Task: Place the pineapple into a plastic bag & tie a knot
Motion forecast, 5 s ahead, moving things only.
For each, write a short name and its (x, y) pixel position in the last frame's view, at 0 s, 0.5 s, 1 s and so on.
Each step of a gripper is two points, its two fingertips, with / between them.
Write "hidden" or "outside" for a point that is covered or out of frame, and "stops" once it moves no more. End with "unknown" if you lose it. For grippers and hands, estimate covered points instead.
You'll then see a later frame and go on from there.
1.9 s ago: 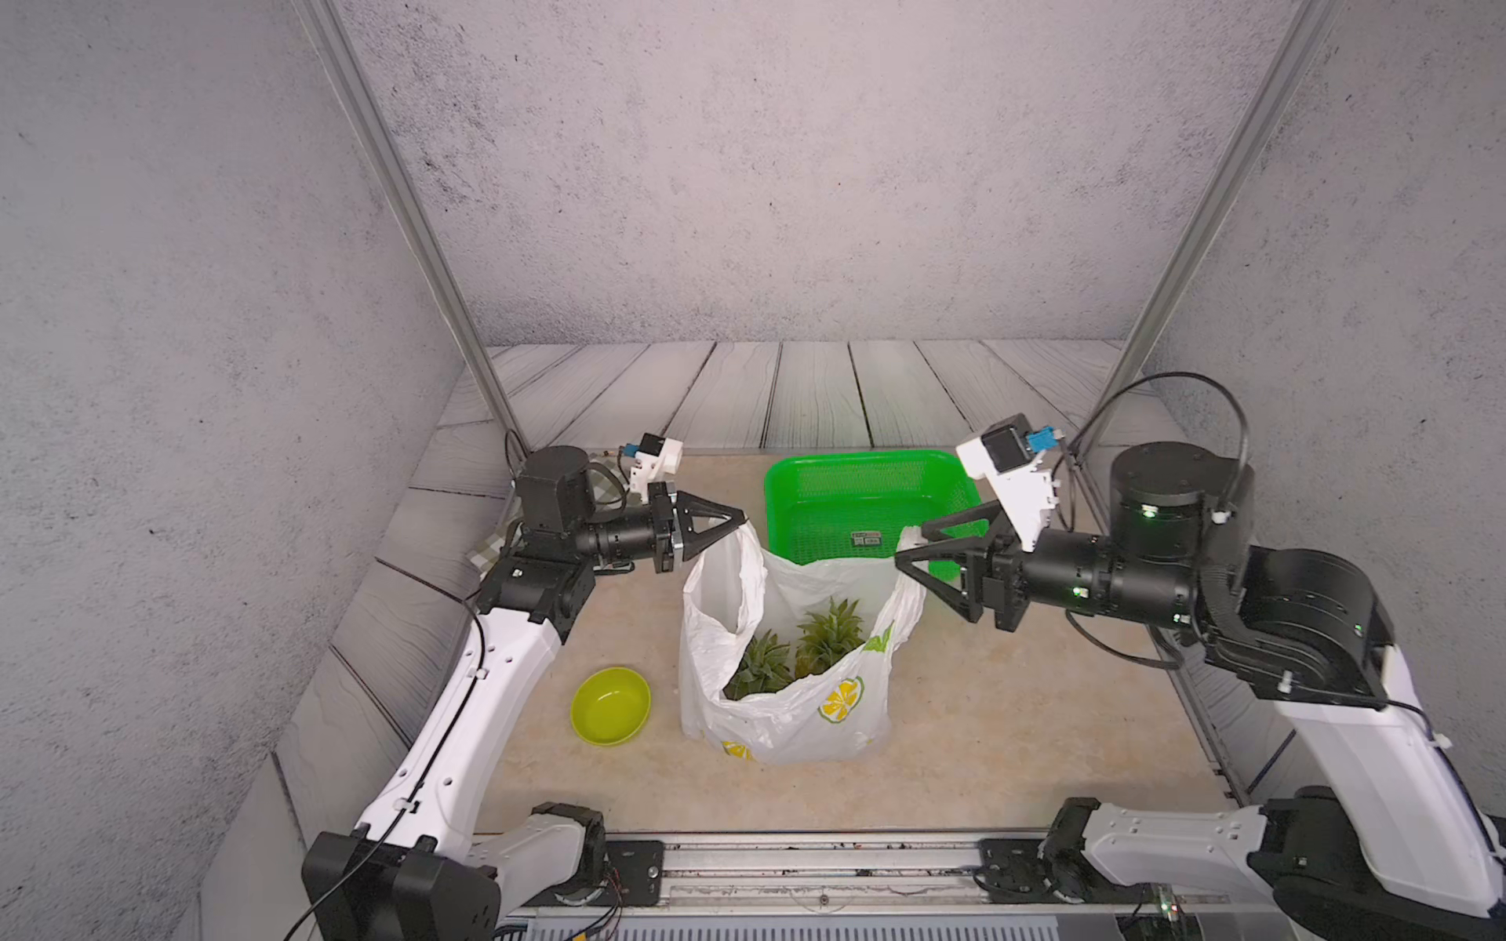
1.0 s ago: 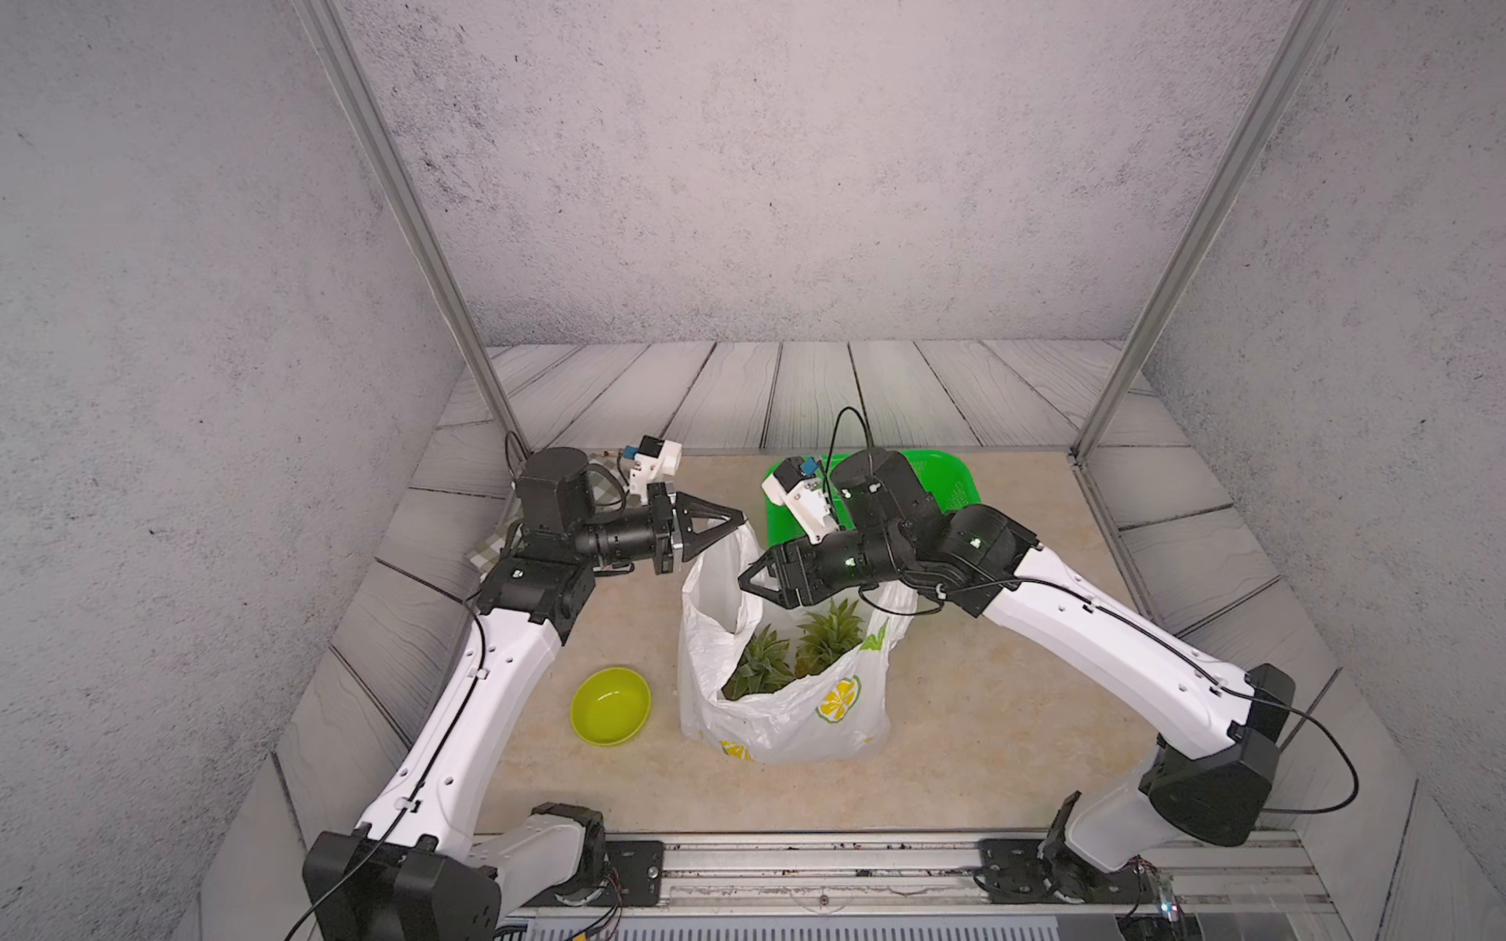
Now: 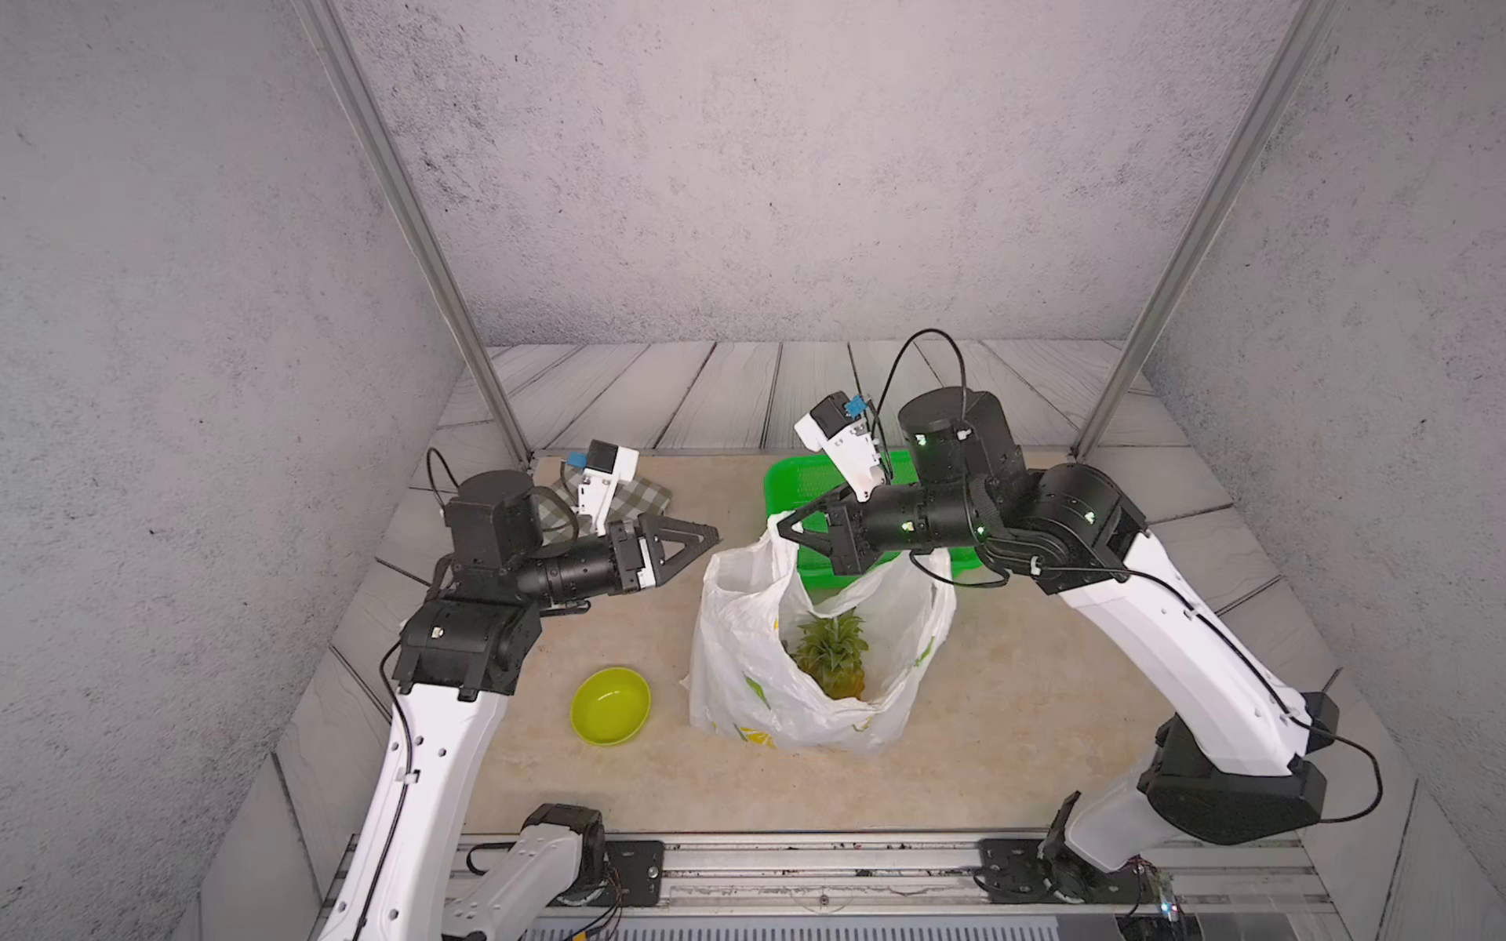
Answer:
white plastic bag with lemon print: (814, 645) (814, 647) (802, 649) (800, 649) stops
robot's left gripper: (698, 541)/(716, 534) (688, 518)/(719, 552) (758, 521)/(777, 562) (798, 553)/(803, 566) (800, 567)/(803, 571) stops
robot's right gripper: (779, 530)/(780, 530) (762, 547)/(763, 546) (759, 549)/(760, 548) (761, 533)/(762, 532) (780, 530)/(781, 530) (783, 529)/(792, 525) (868, 531)/(915, 495) (858, 552)/(904, 514) (862, 518)/(875, 506) (855, 537)/(873, 521) (901, 573)/(954, 533)

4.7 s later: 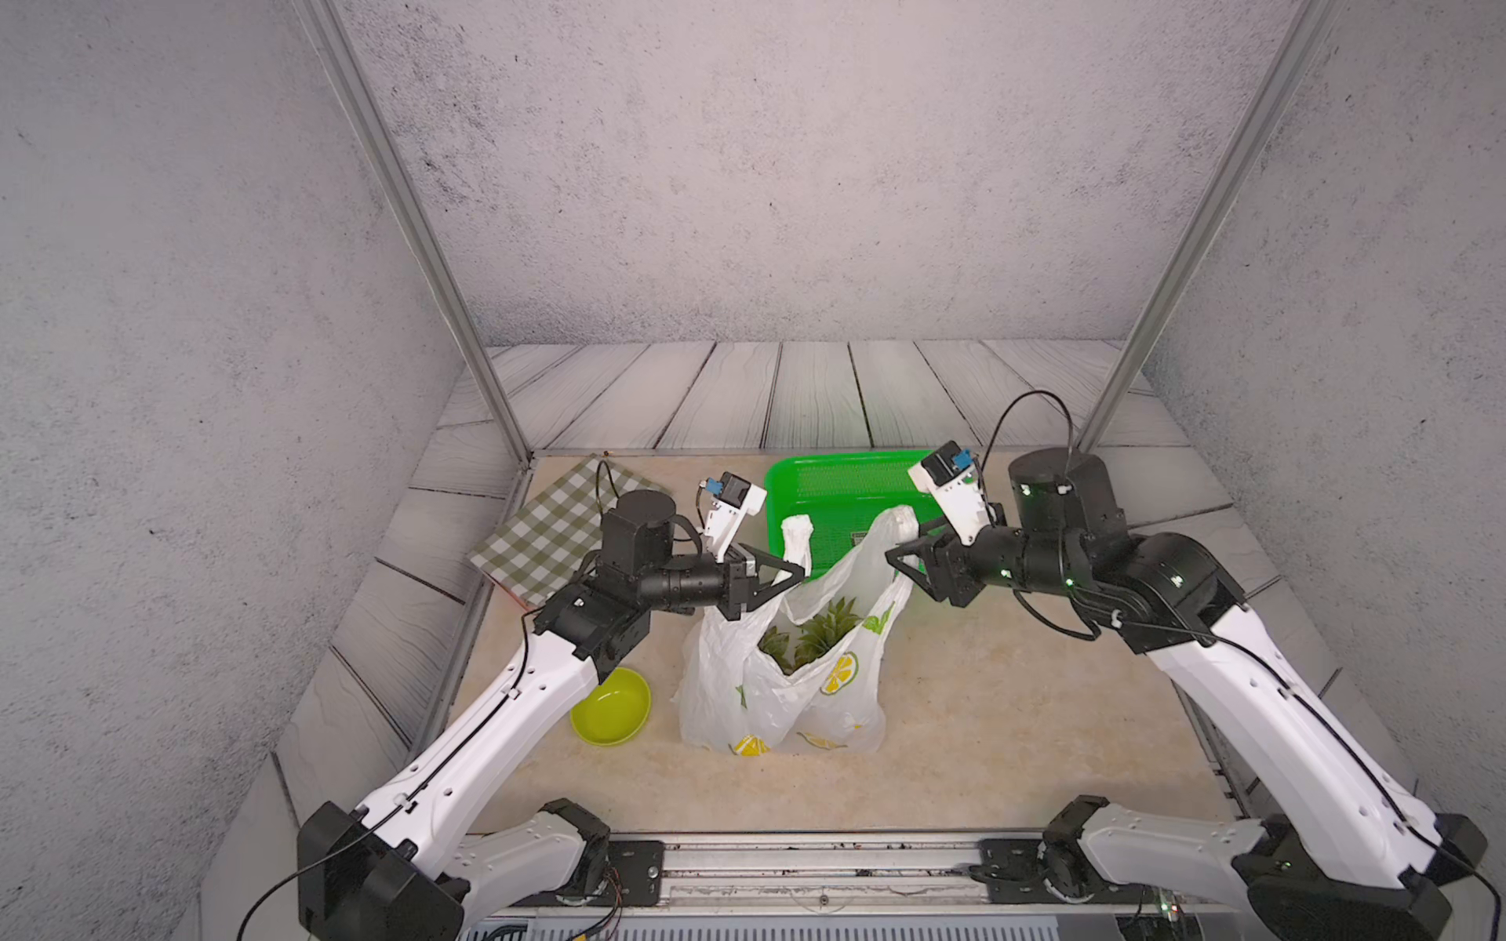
robot's left gripper: (803, 573)/(804, 573) (806, 571)/(806, 572) (807, 573)/(808, 574) (807, 574)/(808, 574) (806, 561)/(807, 561) (813, 568)/(813, 568) (835, 583)/(836, 584) (830, 586)/(840, 603) (840, 580)/(851, 598) (849, 588)/(853, 594) (854, 590)/(854, 591)
robot's right gripper: (887, 556)/(914, 534) (889, 562)/(941, 522) (859, 518)/(903, 478) (866, 511)/(881, 496) (845, 522)/(846, 521) (810, 549)/(811, 548) (807, 556)/(808, 554) (808, 572)/(808, 571) (803, 562)/(804, 562) (799, 561)/(800, 560) (821, 554)/(841, 538)

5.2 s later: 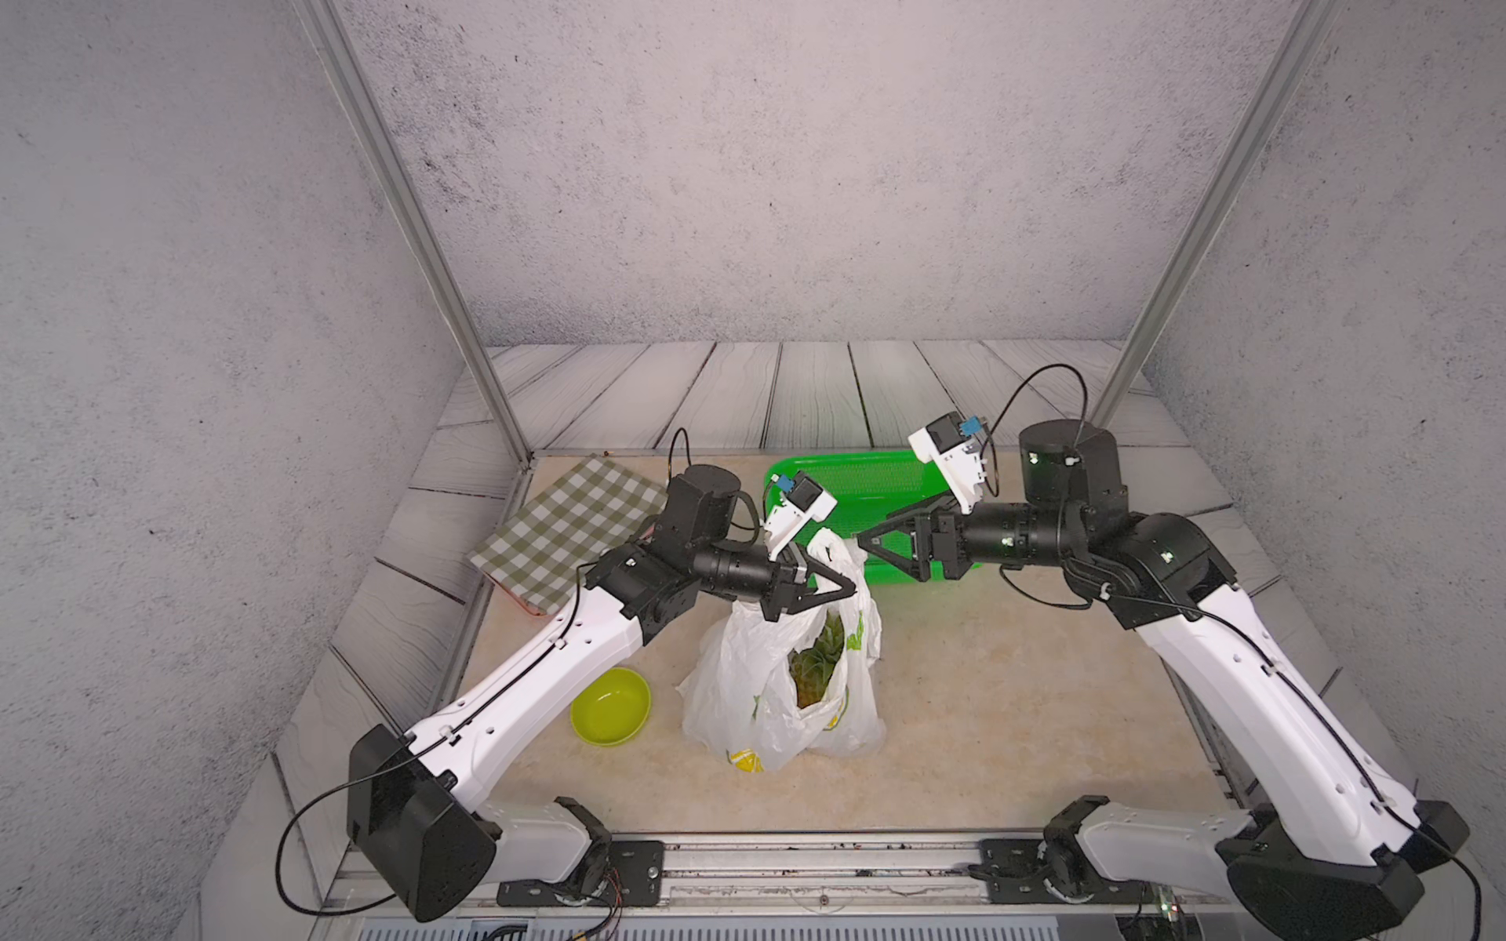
robot's left gripper: (854, 588)/(854, 589) (854, 588)/(855, 589) (854, 588)/(854, 589) (849, 599)/(851, 602) (847, 605)/(849, 609) (833, 589)/(834, 590) (817, 585)/(818, 586) (804, 605)/(805, 606) (796, 619)/(798, 619) stops
robot's right gripper: (858, 540)/(886, 522) (837, 550)/(863, 547) (836, 542)/(838, 541) (849, 539)/(850, 538) (854, 536)/(855, 536) (852, 548)/(853, 548) (825, 605)/(826, 605) (789, 644)/(790, 643) stops

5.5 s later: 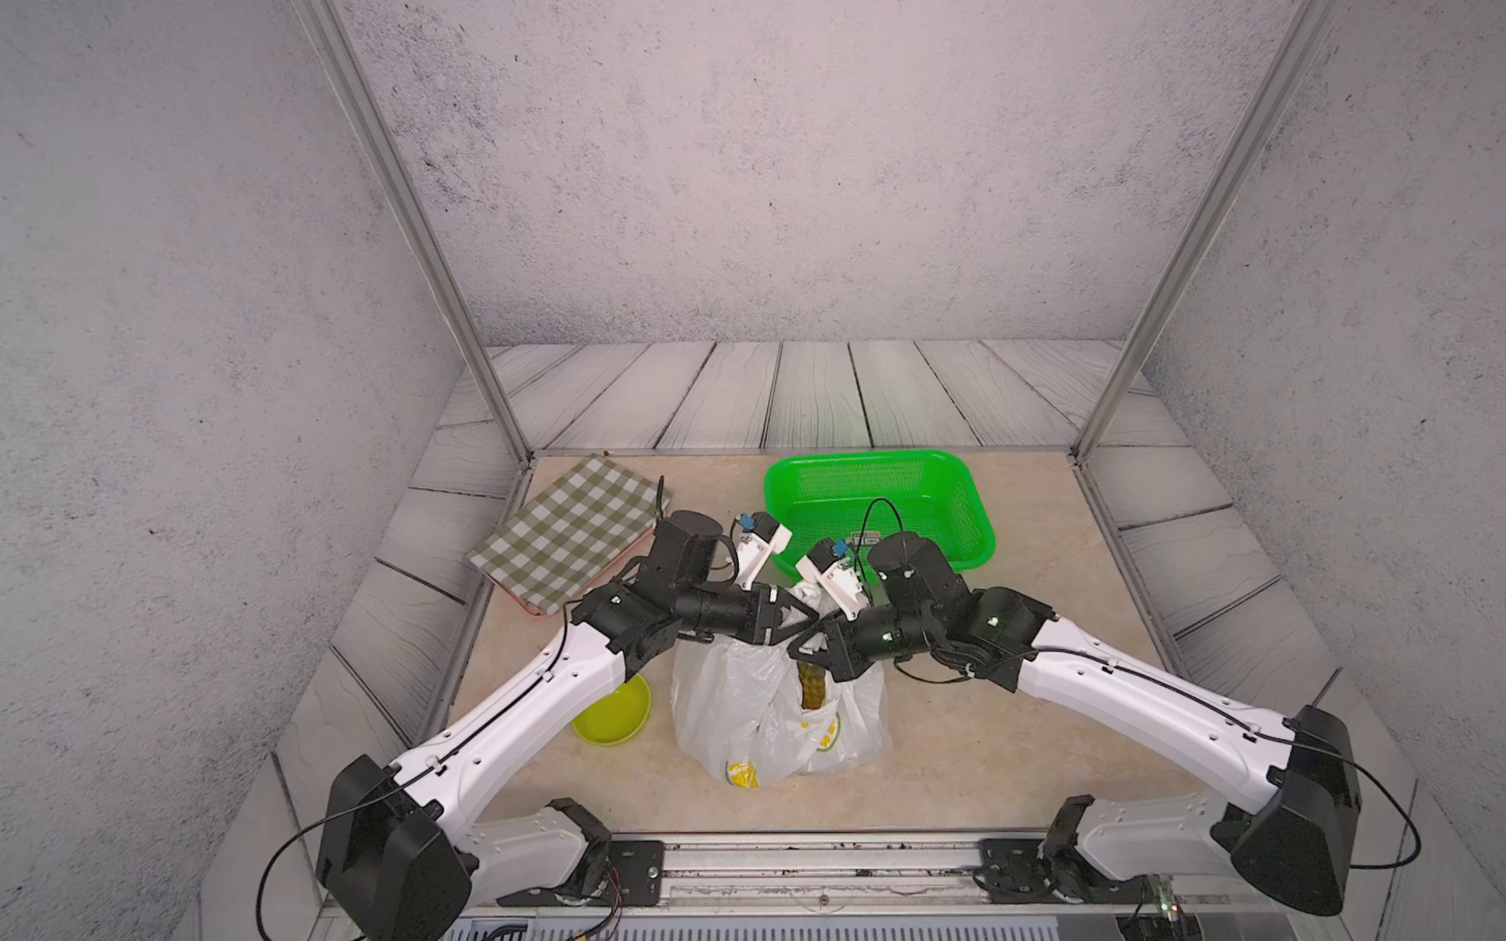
pineapple: (809, 680) (818, 682) (825, 682) (830, 680) (828, 678) (828, 678) (833, 675) (839, 673) (840, 668) (833, 661) (825, 661)
robot's right gripper: (789, 653)/(790, 653) (787, 656)/(792, 653) (845, 605)/(873, 577) (820, 633)/(839, 600) (816, 647)/(825, 628) (807, 650)/(812, 640) (823, 641)/(825, 639) (840, 634)/(844, 630) (848, 624)/(853, 620) (832, 596)/(833, 595) (809, 577)/(809, 577)

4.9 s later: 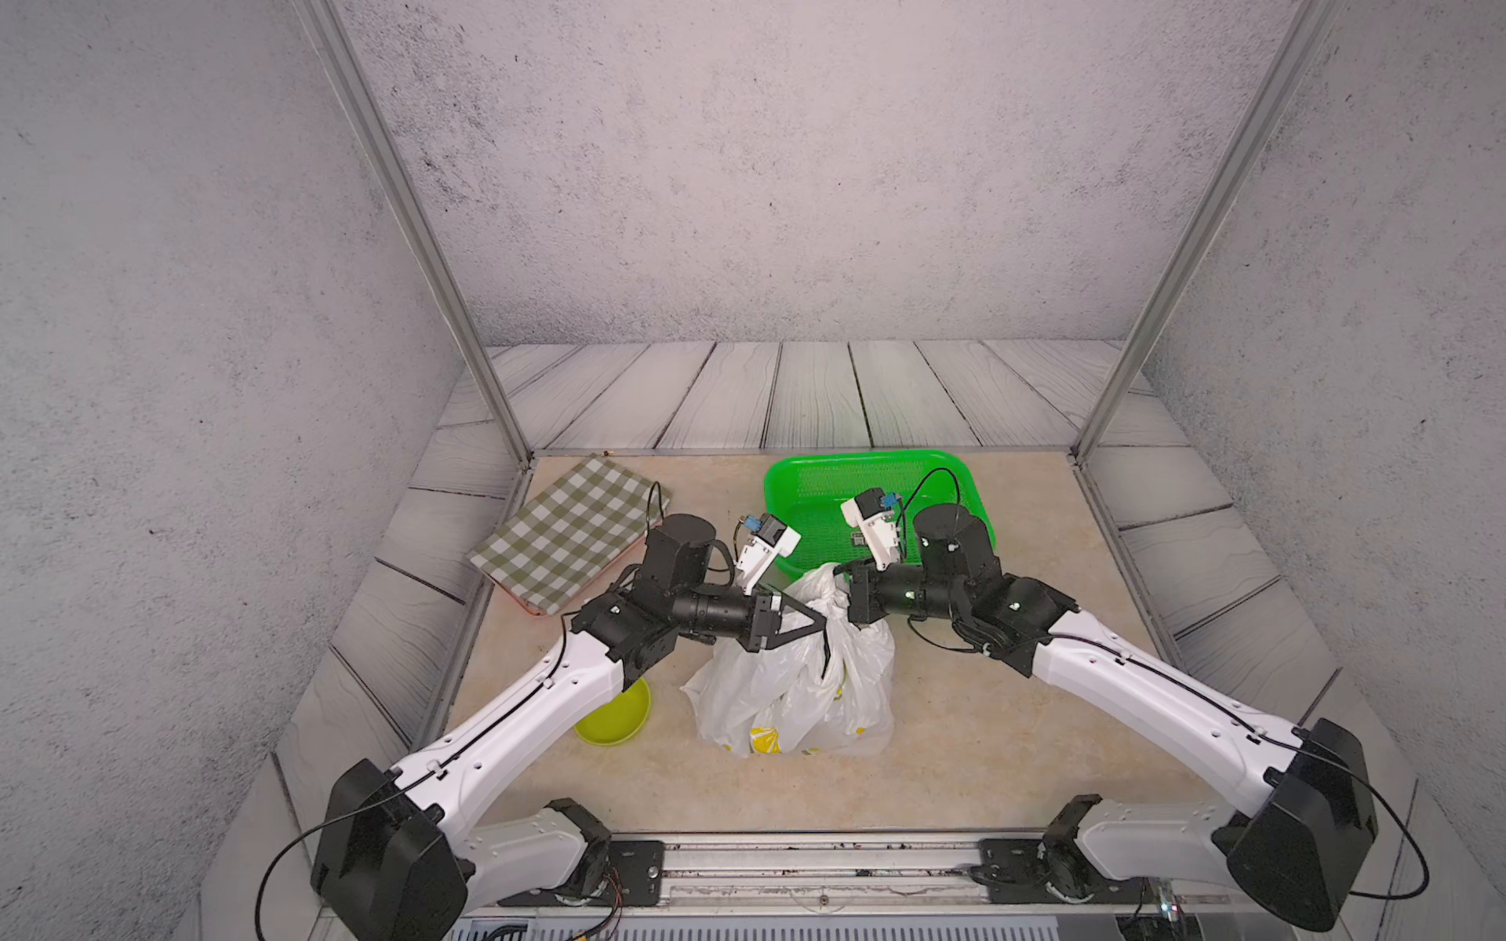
robot's left gripper: (825, 623)/(826, 623) (822, 626)/(823, 627) (776, 631)/(797, 645) (793, 627)/(816, 646) (803, 630)/(804, 631) (801, 621)/(801, 621) (811, 624)/(812, 625) (823, 629)/(824, 630) (822, 634)/(823, 635) (811, 631)/(812, 632) (799, 620)/(820, 640)
robot's right gripper: (812, 581)/(812, 581) (805, 581)/(805, 581) (811, 586)/(812, 586) (812, 597)/(813, 596) (830, 597)/(831, 597) (847, 604)/(848, 604) (836, 579)/(837, 579) (810, 573)/(810, 573) (806, 580)/(806, 580) (850, 584)/(851, 584) (862, 602)/(863, 602)

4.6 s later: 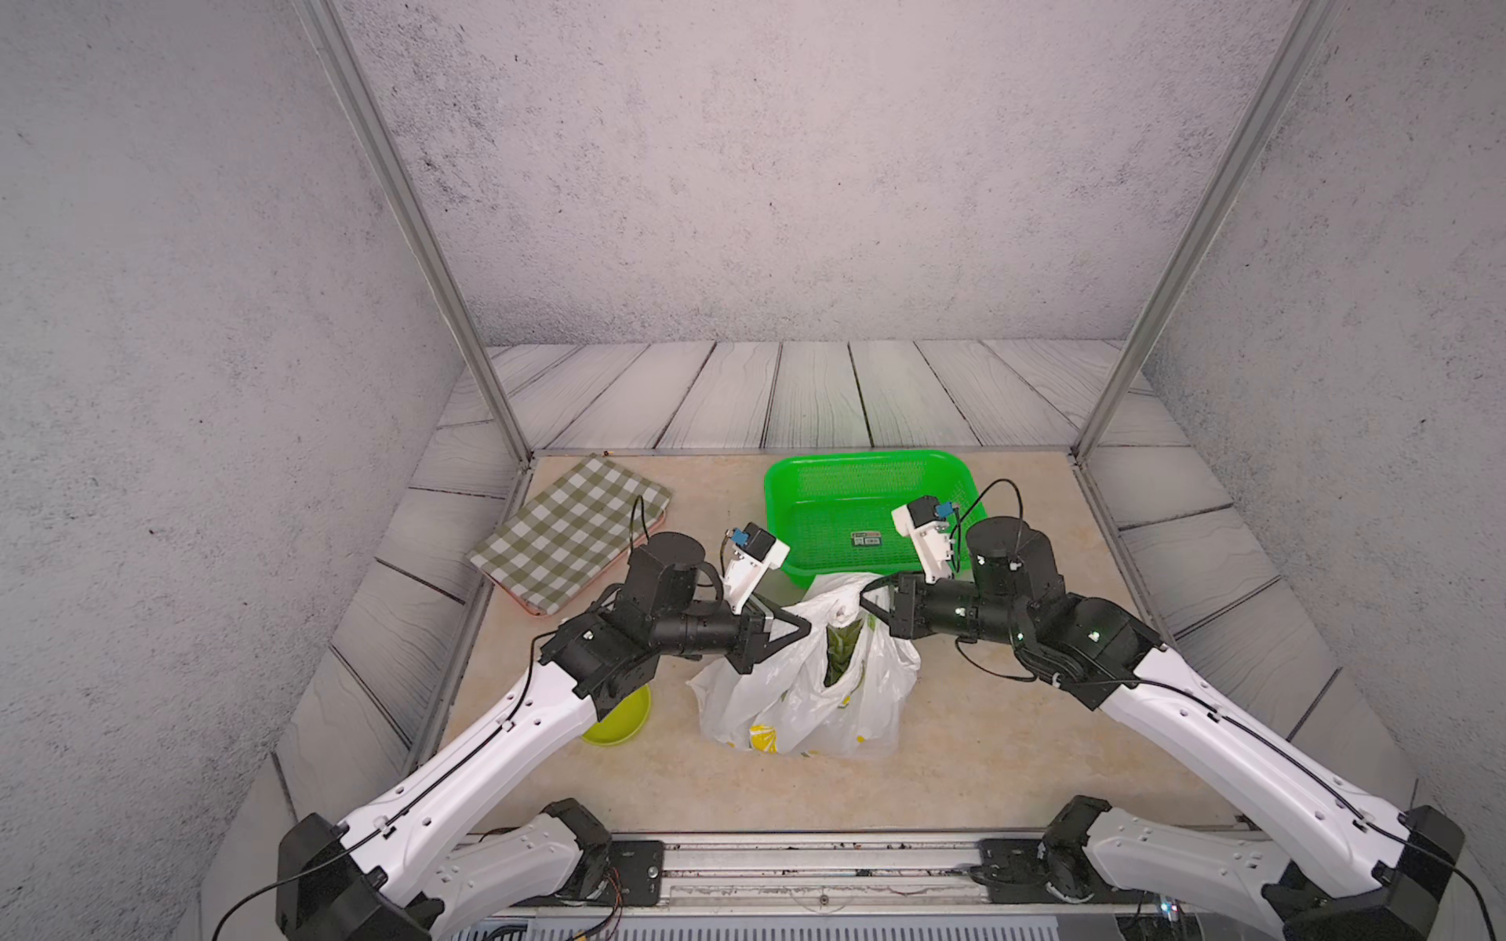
robot's left gripper: (809, 628)/(809, 628) (802, 617)/(823, 639) (818, 615)/(824, 621) (812, 603)/(813, 604) (822, 615)/(823, 616) (828, 621)/(829, 622) (844, 630)/(845, 631) (838, 631)/(839, 632) (848, 627)/(849, 628) (826, 644)/(844, 660) (763, 633)/(794, 660)
robot's right gripper: (855, 591)/(856, 591) (858, 605)/(859, 605) (843, 620)/(844, 619) (860, 613)/(861, 612) (854, 595)/(855, 595) (831, 577)/(832, 577) (819, 571)/(820, 571) (813, 571)/(813, 571) (798, 567)/(799, 567) (804, 593)/(805, 593) (807, 607)/(807, 606)

